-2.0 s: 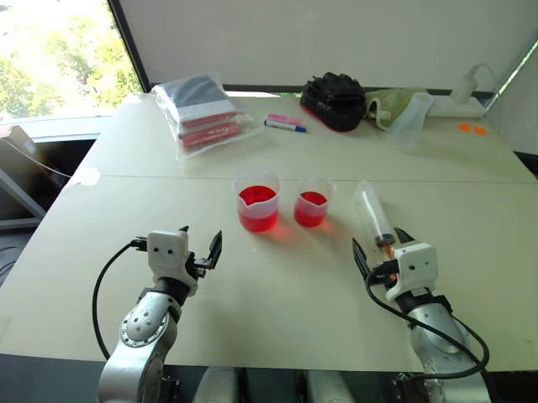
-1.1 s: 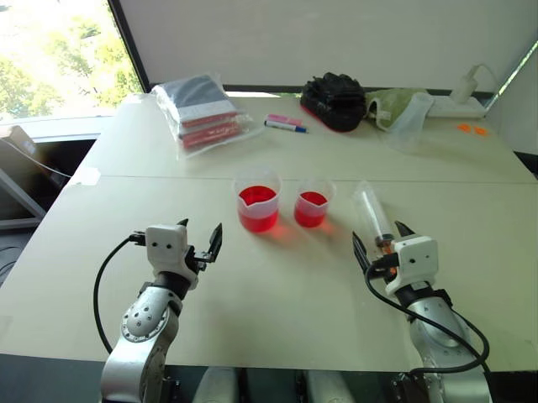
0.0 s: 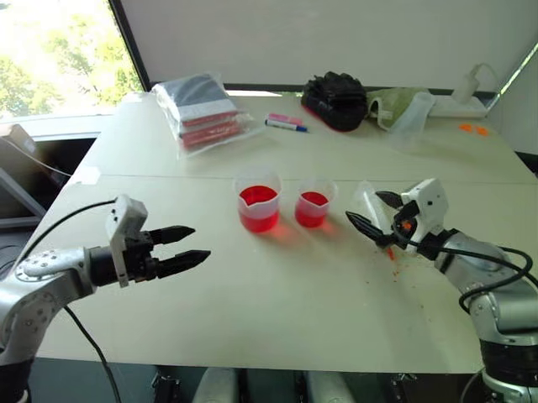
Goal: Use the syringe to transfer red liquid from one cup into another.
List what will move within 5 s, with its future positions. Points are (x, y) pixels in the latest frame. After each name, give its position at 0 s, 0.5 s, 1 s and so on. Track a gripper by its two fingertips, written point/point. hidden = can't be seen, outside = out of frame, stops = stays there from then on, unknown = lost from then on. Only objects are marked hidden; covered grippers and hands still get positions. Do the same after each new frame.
clear plastic syringe with orange tip: (375, 216) (375, 216) (375, 216) (375, 216) (376, 214) (377, 199) (354, 151) (298, 78) (239, 115) (236, 139) (235, 152)
left gripper: (196, 230)/(211, 252) (191, 201)/(194, 233) (222, 192)/(220, 226) (228, 182)/(227, 217) (230, 175)/(231, 212) (226, 165)/(229, 202) (218, 148)/(224, 183) (211, 132)/(221, 165) (197, 113)/(209, 145) (218, 75)/(237, 101) (229, 76)/(245, 96)
right gripper: (346, 212)/(375, 192) (356, 209)/(382, 188) (358, 207)/(384, 186) (353, 210)/(384, 191) (357, 215)/(381, 196) (363, 202)/(377, 187) (338, 152)/(358, 140) (280, 75)/(313, 69) (219, 118)/(251, 107) (219, 143)/(248, 130) (219, 156)/(246, 143)

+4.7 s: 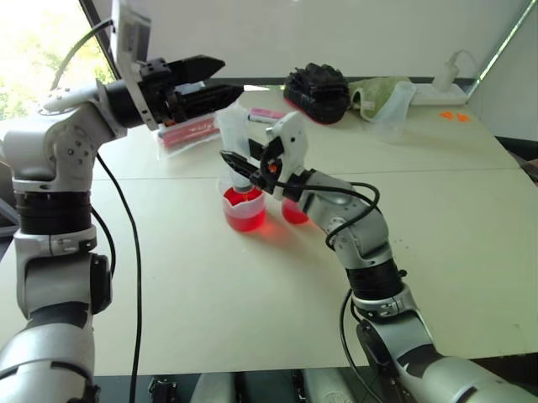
clear plastic syringe with orange tip: (235, 148) (234, 154) (233, 161) (233, 163) stops
left gripper: (225, 64)/(245, 89) (232, 84)/(245, 100) (239, 104)/(245, 112) (242, 112)/(245, 118) (243, 113)/(246, 118) (244, 113)/(247, 118) (244, 112)/(248, 117) (244, 109)/(247, 114) (244, 107)/(247, 112) (243, 105)/(246, 109) (237, 97)/(245, 104)
right gripper: (220, 152)/(247, 139) (219, 158)/(246, 145) (217, 165)/(244, 152) (218, 167)/(245, 155) (220, 168)/(246, 156) (222, 169)/(247, 157) (224, 170)/(249, 158) (225, 171)/(250, 159) (226, 173)/(250, 162) stops

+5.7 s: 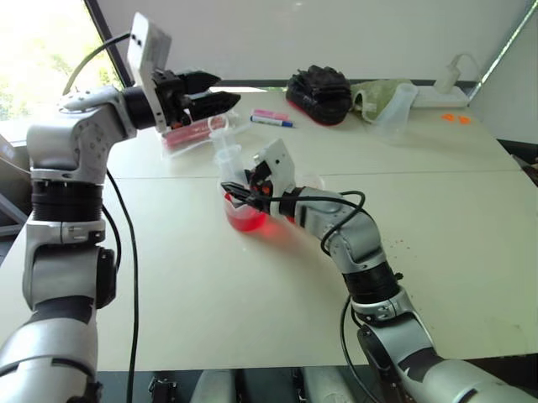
clear plastic syringe with orange tip: (231, 172) (238, 159) (247, 143) (258, 126) (271, 109) (310, 87) (323, 118) (319, 127) (318, 130) (322, 130) (323, 130)
left gripper: (221, 79)/(241, 97) (207, 87)/(226, 102) (190, 98)/(209, 109) (181, 115)/(198, 125) (193, 123)/(209, 133) (207, 126)/(223, 136) (251, 78)/(270, 89) (296, 64)/(316, 76) (312, 59)/(335, 72) (305, 57)/(330, 70) (305, 62)/(329, 75)
right gripper: (221, 184)/(244, 170) (225, 169)/(250, 158) (232, 152)/(258, 142) (241, 135)/(269, 128) (252, 119)/(281, 114) (289, 97)/(321, 91) (304, 127)/(334, 122) (301, 135)/(331, 130) (299, 139)/(328, 134) (303, 139)/(333, 134) (304, 139)/(335, 133)

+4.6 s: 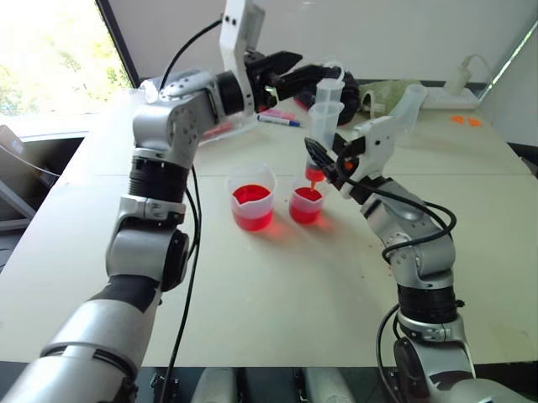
clear plastic syringe with orange tip: (323, 130) (323, 130) (323, 132) (324, 133) (313, 133) (314, 137) (314, 140) (314, 142) (316, 143) (335, 121) (341, 112)
left gripper: (303, 56)/(328, 70) (305, 64)/(330, 76) (314, 65)/(335, 73) (331, 70)/(338, 75) (319, 74)/(326, 79) (319, 81)/(324, 86) (319, 89)/(324, 93) (318, 97)/(323, 100) (320, 99)/(325, 102) (325, 106)/(343, 120) (311, 111)/(330, 126)
right gripper: (304, 139)/(335, 133) (304, 139)/(335, 133) (304, 140)/(335, 135) (306, 140)/(335, 135) (293, 141)/(324, 135) (295, 142)/(325, 136) (296, 143)/(326, 137) (297, 145)/(328, 138) (299, 146)/(330, 138) (319, 134)/(349, 122) (323, 123)/(355, 112)

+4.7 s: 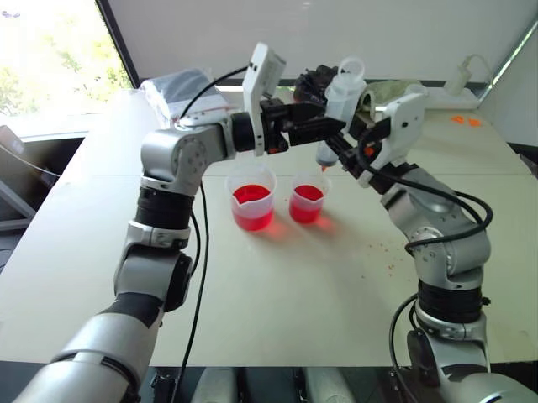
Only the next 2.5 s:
clear plastic syringe with orange tip: (339, 116) (343, 109) (352, 125) (368, 174) (375, 206) (370, 210)
left gripper: (325, 108)/(346, 123) (301, 113)/(319, 127) (278, 124)/(294, 139) (258, 145)/(272, 163) (245, 161)/(259, 180) (245, 165)/(258, 185)
right gripper: (323, 131)/(353, 118) (323, 117)/(357, 107) (332, 129)/(363, 119) (351, 179)/(374, 165) (360, 210)/(382, 193) (354, 212)/(386, 190)

